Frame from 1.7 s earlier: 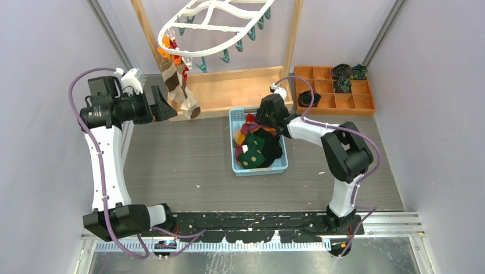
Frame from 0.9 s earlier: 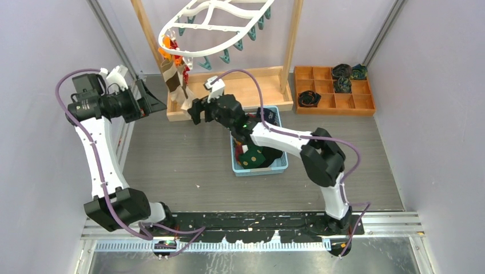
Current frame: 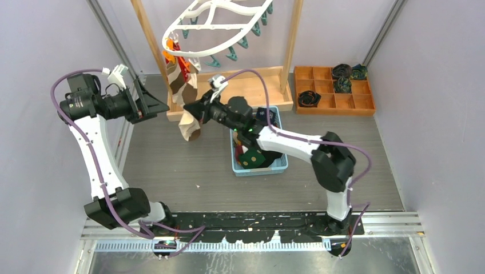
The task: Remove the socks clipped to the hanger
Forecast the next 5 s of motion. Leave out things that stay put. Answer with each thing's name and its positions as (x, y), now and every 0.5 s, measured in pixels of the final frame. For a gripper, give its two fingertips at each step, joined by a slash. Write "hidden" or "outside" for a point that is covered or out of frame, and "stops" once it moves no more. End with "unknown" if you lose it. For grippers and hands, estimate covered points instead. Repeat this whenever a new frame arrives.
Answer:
brown and cream sock: (186, 104) (200, 108) (210, 114) (210, 112) (210, 112) (211, 110) (211, 110) (210, 112) (209, 123) (208, 126) (207, 128)
red patterned sock: (182, 67) (179, 74) (177, 77) stops
left gripper: (169, 109)/(138, 80) (191, 110)/(158, 79) (206, 105)/(173, 75) (210, 105)/(196, 92) (211, 109)/(210, 106) (213, 110)/(211, 107) (213, 110)/(211, 108) (213, 112)/(211, 109) (213, 114)/(211, 112) stops
right gripper: (184, 107)/(186, 105) (198, 113)/(200, 110) (207, 116)/(209, 114) (208, 117)/(216, 111) (213, 84)/(244, 68) (204, 74)/(230, 58) (196, 67)/(217, 53) (195, 63)/(213, 51) (194, 61)/(206, 55) (195, 70)/(220, 55) (214, 112)/(240, 95)

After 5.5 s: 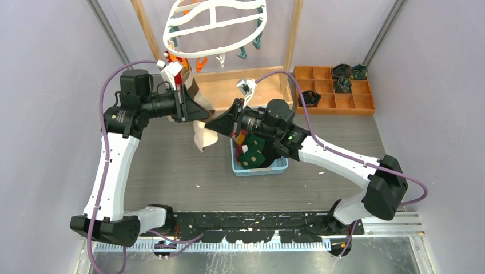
brown and cream sock: (206, 130) (231, 139) (257, 148) (268, 145) (269, 144) (270, 144) (270, 143) (273, 145) stops
left gripper: (211, 116)/(209, 114) (201, 115)/(186, 102) (191, 115)/(163, 91) (189, 115)/(158, 89) (189, 114)/(158, 88) (186, 113)/(154, 87) (184, 113)/(152, 86) (183, 112)/(150, 85) (179, 111)/(146, 84) (177, 111)/(143, 84) (177, 112)/(141, 86)
right gripper: (205, 126)/(208, 123) (232, 132)/(235, 132) (259, 138)/(262, 140) (264, 134)/(268, 126) (266, 135)/(273, 124) (267, 137)/(274, 127) (261, 124)/(271, 112) (255, 127)/(264, 115) (213, 110)/(224, 97) (197, 100)/(207, 90) (196, 98)/(202, 91)

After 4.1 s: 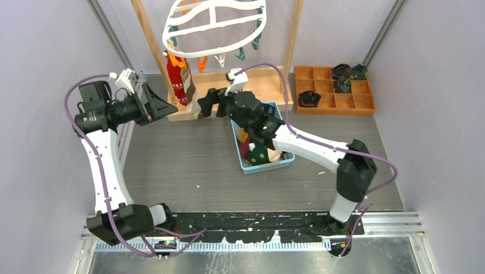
brown and cream sock: (192, 94) (194, 96) (196, 98) (198, 100) (200, 110) (202, 113) (203, 114) (203, 113) (202, 112) (205, 114) (206, 118)
left gripper: (177, 111)/(145, 83) (177, 111)/(143, 85) (177, 112)/(141, 86) (177, 113)/(139, 88) (191, 112)/(153, 85) (199, 112)/(162, 83) (201, 121)/(169, 88) (202, 125)/(177, 97) (203, 123)/(197, 114) (208, 125)/(206, 122) (210, 127)/(209, 125)
right gripper: (199, 102)/(211, 90) (197, 100)/(206, 91) (196, 97)/(201, 91) (194, 95)/(196, 92) (198, 104)/(201, 101) (199, 107)/(202, 104) (200, 108)/(203, 105) (200, 106)/(207, 100) (197, 97)/(219, 82) (193, 83)/(214, 64) (186, 78)/(200, 59)

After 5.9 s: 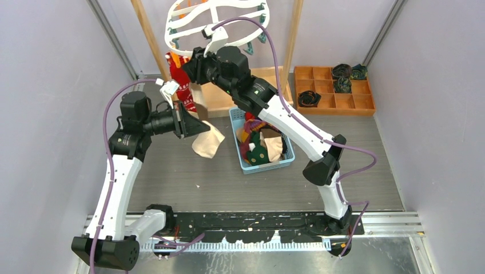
brown and cream sock: (205, 128) (206, 139) (205, 143) (213, 148) (231, 151) (244, 143) (256, 136) (257, 138) stops
red patterned sock: (182, 83) (183, 81) (184, 82) (179, 81) (172, 79) stops
red patterned sock: (179, 79) (179, 78) (179, 78) (176, 78) stops
left gripper: (210, 129)/(208, 127) (209, 133)/(208, 131) (209, 133)/(207, 130) (210, 130)/(198, 118) (210, 126)/(182, 97) (207, 125)/(179, 97) (203, 124)/(176, 96) (195, 120)/(166, 93) (188, 116)/(157, 91) (182, 114)/(150, 89) (170, 112)/(136, 87)
right gripper: (182, 67)/(189, 58) (180, 90)/(198, 70) (197, 123)/(216, 99) (214, 145)/(227, 127) (231, 144)/(233, 139) (246, 138)/(248, 126) (258, 133)/(260, 116) (255, 136)/(264, 121) (251, 134)/(267, 121) (233, 111)/(252, 97) (190, 98)/(207, 85)

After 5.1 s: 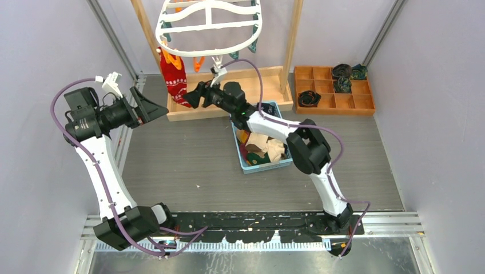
red patterned sock: (175, 79) (177, 86) (191, 98) (204, 106) (210, 110) (210, 108) (208, 106) (205, 105) (208, 100) (213, 97) (213, 97)
red patterned sock: (172, 76) (173, 78) (181, 80) (196, 84) (199, 84) (199, 84) (199, 85) (199, 84) (201, 85) stops
white round clip hanger: (208, 20) (211, 21) (218, 20) (214, 18) (209, 18) stops
left gripper: (168, 111)/(133, 87) (169, 115)/(134, 90) (179, 115)/(141, 89) (199, 113)/(162, 84) (212, 113)/(183, 86) (214, 113)/(204, 104) (214, 116)/(212, 113) (212, 115)/(209, 112) (210, 109)/(207, 107) (213, 104)/(210, 102) (215, 101)/(212, 100)
right gripper: (183, 96)/(201, 83) (179, 98)/(186, 93) (189, 105)/(191, 102) (201, 116)/(203, 113) (207, 125)/(210, 121) (214, 115)/(235, 101) (212, 88)/(239, 72) (203, 73)/(220, 59) (198, 70)/(209, 53) (198, 67)/(208, 49) (200, 67)/(206, 50)

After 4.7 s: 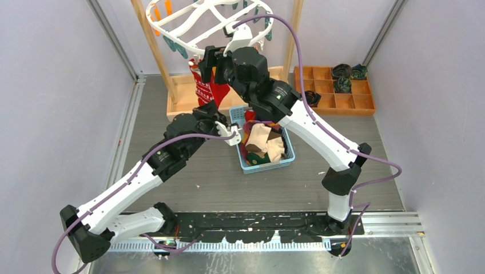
red patterned sock: (214, 97) (213, 98) (211, 98) (211, 98) (208, 101) (203, 111) (206, 133) (210, 151) (221, 143) (236, 134) (250, 137)
left gripper: (214, 102)/(211, 101) (215, 100)/(212, 99) (215, 99)/(212, 97) (215, 99)/(212, 97) (211, 101)/(208, 100) (204, 111)/(201, 109) (206, 130)/(204, 127) (216, 143)/(214, 139) (215, 139)/(206, 127) (206, 129)/(190, 108) (194, 120)/(177, 96)
right gripper: (199, 67)/(208, 48) (200, 68)/(205, 51) (200, 68)/(203, 52) (201, 65)/(203, 53) (202, 60)/(208, 54) (207, 69)/(222, 58) (221, 110)/(239, 94) (223, 140)/(226, 127) (229, 136)/(231, 129) (243, 129)/(245, 126) (255, 131)/(258, 128)

